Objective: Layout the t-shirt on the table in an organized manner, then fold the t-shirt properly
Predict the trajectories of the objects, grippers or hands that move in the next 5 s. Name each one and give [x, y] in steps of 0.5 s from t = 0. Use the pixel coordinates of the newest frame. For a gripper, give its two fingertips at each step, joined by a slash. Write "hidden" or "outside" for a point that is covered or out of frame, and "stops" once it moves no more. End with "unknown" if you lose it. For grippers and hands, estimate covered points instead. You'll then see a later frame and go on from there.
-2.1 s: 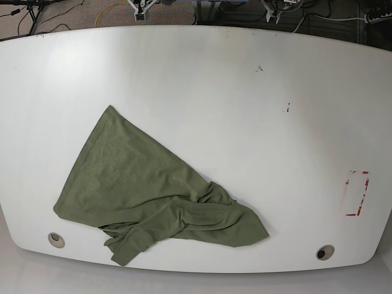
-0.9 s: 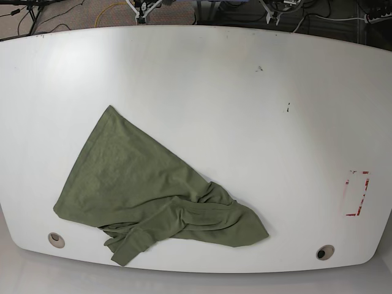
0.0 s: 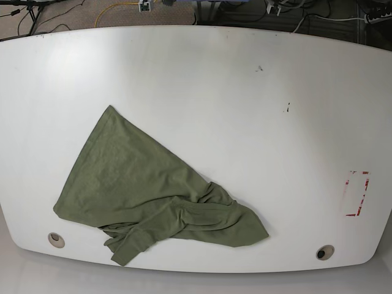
robot's left gripper: outside outside outside [320, 15]/[315, 14] [326, 49]/[320, 48] [329, 81]/[323, 81] [341, 107]/[314, 106] [343, 115]/[316, 115] [343, 116]/[316, 115] [344, 125]/[317, 125] [346, 153]/[319, 154]
robot's right gripper: outside outside outside outside [146, 24]/[140, 25] [148, 67]/[135, 68] [148, 108]/[120, 111] [136, 128]/[108, 130] [126, 130]/[100, 131] [126, 128]/[102, 126] [118, 122]/[117, 122]

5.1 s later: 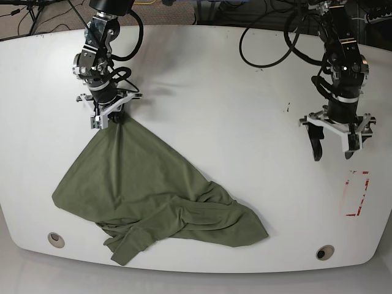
olive green t-shirt: [148, 195] [152, 179] [153, 169] [153, 165] stops
robot's left gripper: [347, 161]/[320, 163] [322, 192]/[295, 192] [291, 203]/[268, 202] [267, 198]/[245, 198] [255, 190]/[233, 189] [253, 192]/[231, 191] [240, 192]/[228, 192] [221, 192]/[220, 192] [229, 189]/[229, 189] [231, 185]/[216, 184] [232, 180]/[229, 180]
robot's right gripper: [122, 119]/[121, 119] [140, 88]/[139, 89] [147, 74]/[146, 74] stops

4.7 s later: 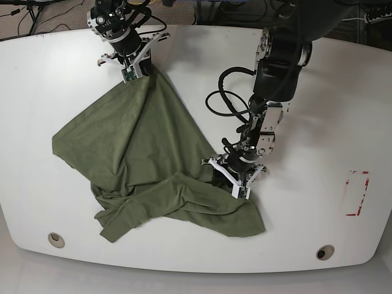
olive green t-shirt: [153, 165] [155, 164] [169, 157] [180, 154] [183, 154] [183, 154] [183, 154] [184, 155] [184, 155] [195, 159] [215, 174]
robot's left gripper: [229, 185]/[217, 184] [238, 176]/[235, 176] [264, 160]/[261, 159] [284, 162]/[263, 160] [292, 168]/[271, 167] [296, 161]/[277, 163] [294, 165]/[275, 167] [286, 173]/[284, 173] [285, 178]/[284, 178] [298, 215]/[296, 215] [316, 270]/[314, 271]
robot's right gripper: [150, 74]/[149, 74] [149, 74]/[149, 74] [149, 75]/[148, 75] [148, 79]/[147, 79] [148, 81]/[147, 81] [148, 81]/[147, 81] [148, 82]/[147, 83] [148, 82]/[147, 83] [148, 83]/[147, 84] [146, 90]/[146, 90] [136, 124]/[135, 124]

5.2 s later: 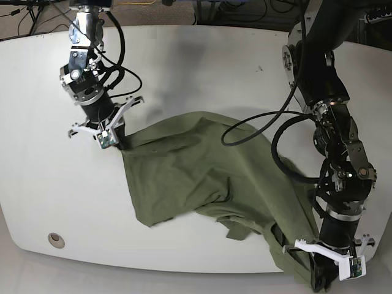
olive green t-shirt: [225, 182] [238, 224] [230, 233] [209, 190] [197, 164] [186, 141] [187, 132] stops
robot's left gripper: [322, 288]/[320, 288] outside outside [321, 264]/[319, 264] [306, 184]/[305, 184] [317, 136]/[316, 135] [330, 126]/[329, 126] [341, 126]/[316, 123] [358, 140]/[333, 140] [387, 156]/[363, 159] outside/[368, 158]
robot's right gripper: [125, 145]/[124, 145] [86, 207]/[85, 207] [44, 227]/[43, 228] [55, 162]/[54, 162] [74, 113]/[73, 113] [84, 88]/[83, 88] [85, 83]/[83, 83] [98, 83]/[70, 85] [113, 112]/[84, 114] [178, 132]/[150, 146] [190, 149]/[164, 162]

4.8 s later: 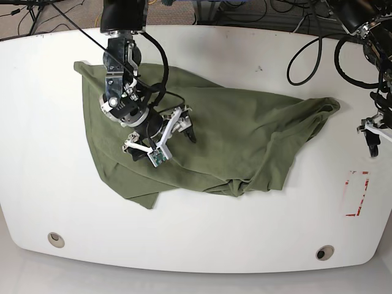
olive green t-shirt: [189, 130] [189, 130] [189, 130] [191, 123] [193, 116] [192, 106] [189, 100] stops
robot's left gripper: outside/[375, 158] outside/[369, 157] [391, 152]/[367, 154] [383, 149]/[359, 151] [366, 161]/[341, 160] [354, 169]/[330, 168] [355, 171]/[331, 169] [375, 166]/[351, 168] [381, 154]/[358, 156] [381, 148]/[358, 150] [380, 147]/[357, 149]
robot's right gripper: [191, 143]/[164, 157] [178, 160]/[153, 172] [159, 172]/[135, 181] [146, 167]/[138, 169] [136, 144]/[134, 145] [134, 115]/[131, 116] [144, 124]/[115, 137] [196, 143]/[167, 167] [218, 161]/[193, 187] [236, 150]/[215, 178] [248, 151]/[229, 181]

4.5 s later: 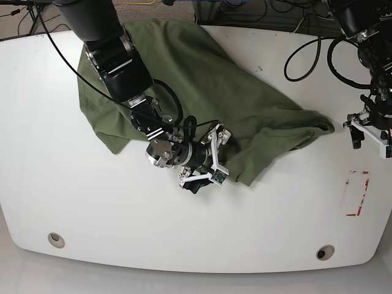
olive green t-shirt: [188, 100] [188, 100] [188, 100] [186, 100] [188, 110] [190, 121] [186, 155] [184, 186] [183, 215] [195, 216] [214, 200]
robot's left gripper: [381, 148]/[358, 150] [380, 147]/[357, 149] [380, 147]/[357, 149] [379, 147]/[356, 149] [355, 148]/[331, 148] [322, 143]/[298, 139] [299, 135]/[276, 129] [278, 133]/[255, 126] [267, 142]/[244, 135] [279, 176]/[255, 172] [289, 190]/[265, 186]
robot's right gripper: [236, 150]/[215, 178] [248, 151]/[229, 181] [247, 151]/[234, 172] [240, 161]/[239, 163] [237, 188]/[237, 189] [234, 211]/[234, 213] [216, 261]/[216, 263] outside outside outside outside

